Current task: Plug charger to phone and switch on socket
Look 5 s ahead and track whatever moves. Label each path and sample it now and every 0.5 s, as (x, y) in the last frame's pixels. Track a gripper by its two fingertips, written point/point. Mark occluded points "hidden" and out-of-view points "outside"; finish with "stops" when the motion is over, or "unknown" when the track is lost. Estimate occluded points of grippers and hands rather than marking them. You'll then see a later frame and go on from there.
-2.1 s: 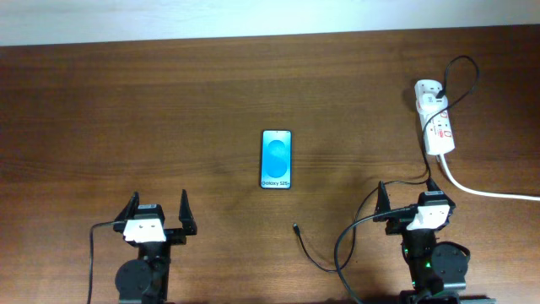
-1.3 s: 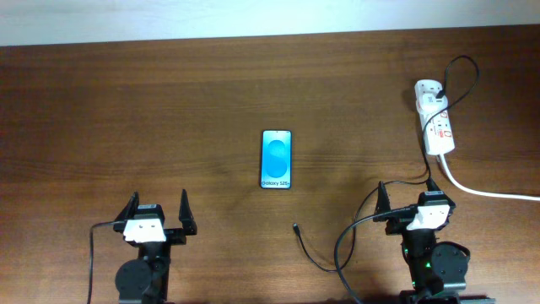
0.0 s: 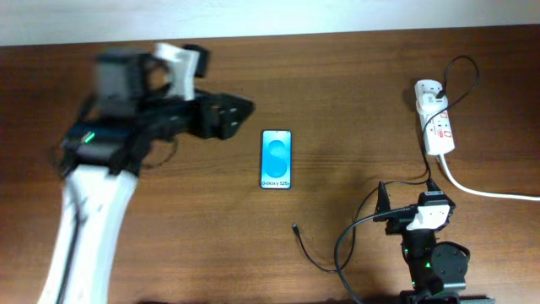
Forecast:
blue-screen smartphone: (276, 159) (276, 159) (276, 159) (274, 159) (269, 156) (266, 141) (265, 139) (258, 124) (259, 84) (256, 81) (256, 81)
robot's left gripper: (212, 95)/(247, 104) (248, 142)/(288, 140) (258, 148)/(295, 147) (258, 162)/(291, 161) (255, 158)/(282, 157) (249, 140)/(284, 138) (253, 141)/(280, 140) (253, 123)/(275, 107) (256, 91)/(258, 61) stops

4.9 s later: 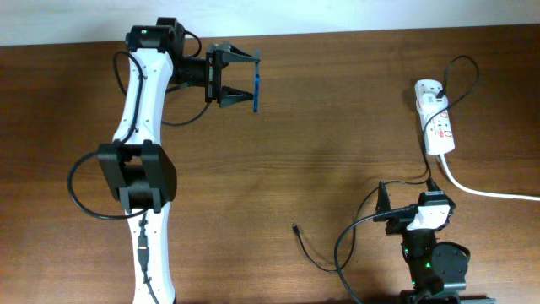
blue-screen smartphone: (256, 81) (256, 80) hidden hidden hidden hidden hidden (262, 85) (259, 83) (255, 80) (240, 95)
robot's left gripper: (256, 91)/(258, 59) (256, 91)/(258, 59) (256, 90)/(257, 58) (256, 91)/(258, 59) (256, 90)/(258, 58) (257, 94)/(258, 52) (257, 81)/(257, 58) (253, 77)/(252, 59) (253, 75)/(253, 67) (253, 71)/(253, 71) (239, 94)/(239, 94)
robot's right gripper: (384, 182)/(429, 179) (363, 204)/(400, 171) (235, 118)/(281, 108) (247, 87)/(268, 85) (253, 85)/(261, 85) (258, 77)/(258, 78) (264, 84)/(264, 85) (260, 84)/(260, 85) (255, 84)/(255, 84) (250, 54)/(270, 93) (292, 183)/(334, 178)

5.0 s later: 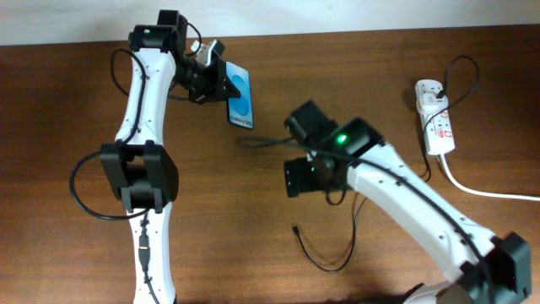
blue-screen smartphone: (240, 95) (238, 96) (237, 96) (240, 94) (263, 73) (269, 70) (271, 70) stops
black charging cable: (398, 179) (398, 179) (398, 180) (397, 181) (384, 141) (381, 133) stops
robot's left gripper: (239, 94)/(239, 94) (237, 96)/(237, 96) (237, 96)/(237, 96) (240, 93)/(240, 93) (262, 66)/(262, 66) (268, 67)/(268, 67) (269, 67)/(269, 67) stops
robot's right gripper: (292, 183)/(334, 178) (293, 235)/(302, 235) (294, 235)/(301, 235) (296, 233)/(297, 233) (279, 135)/(280, 135) (275, 123)/(275, 123) (271, 124)/(271, 124) (271, 124)/(272, 124) (272, 121)/(272, 121) stops

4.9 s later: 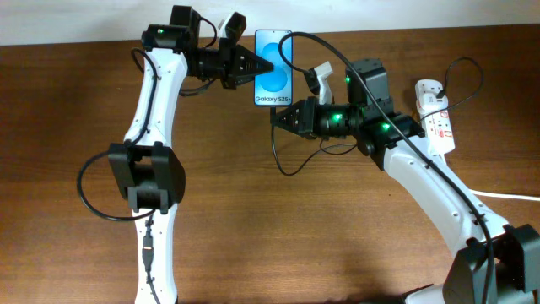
blue-screen smartphone: (273, 68) (274, 80) (266, 89) (262, 104) (254, 133) (267, 134) (270, 141) stops
black charging cable: (381, 132) (380, 138) (375, 142) (375, 146) (375, 153) (378, 156) stops
robot's left gripper: (273, 67)/(273, 67) (274, 78)/(274, 78) (264, 87)/(264, 87) (259, 86)/(259, 86) (255, 130)/(255, 130) (271, 134)/(271, 134) (261, 146)/(275, 142) (201, 84)/(239, 76) (186, 63)/(228, 55) stops
robot's right gripper: (274, 118)/(274, 118) (281, 102)/(297, 109) (337, 123)/(359, 136) (343, 124)/(369, 138) (351, 124)/(380, 140) (351, 124)/(380, 140) (351, 124)/(380, 140) (388, 108)/(424, 128) (476, 108)/(510, 132) (456, 109)/(485, 130) (452, 109)/(480, 131)

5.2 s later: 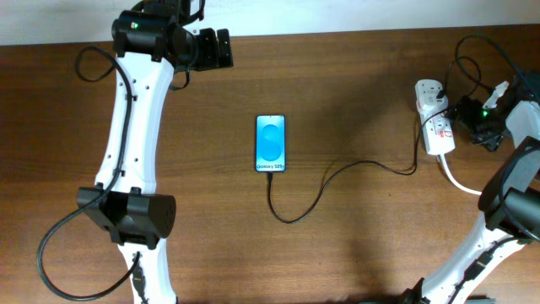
robot's right gripper: (450, 111)/(478, 132) (449, 108)/(476, 129) (448, 109)/(475, 130) (447, 109)/(473, 133) (449, 109)/(475, 133) (444, 110)/(471, 134) (452, 130)/(489, 154) (416, 196)/(458, 214) (407, 206)/(451, 218) (376, 194)/(420, 183) (390, 177)/(441, 169)

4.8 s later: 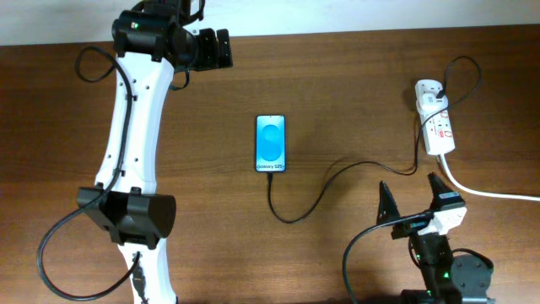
robot's left gripper: (185, 63)/(227, 55) (185, 63)/(227, 55) (185, 63)/(227, 55) (185, 63)/(227, 55) (185, 63)/(227, 55) (170, 94)/(214, 87) (128, 179)/(178, 169) (130, 201)/(177, 192) (140, 181)/(187, 179) (133, 189)/(179, 185) (138, 195)/(183, 191)

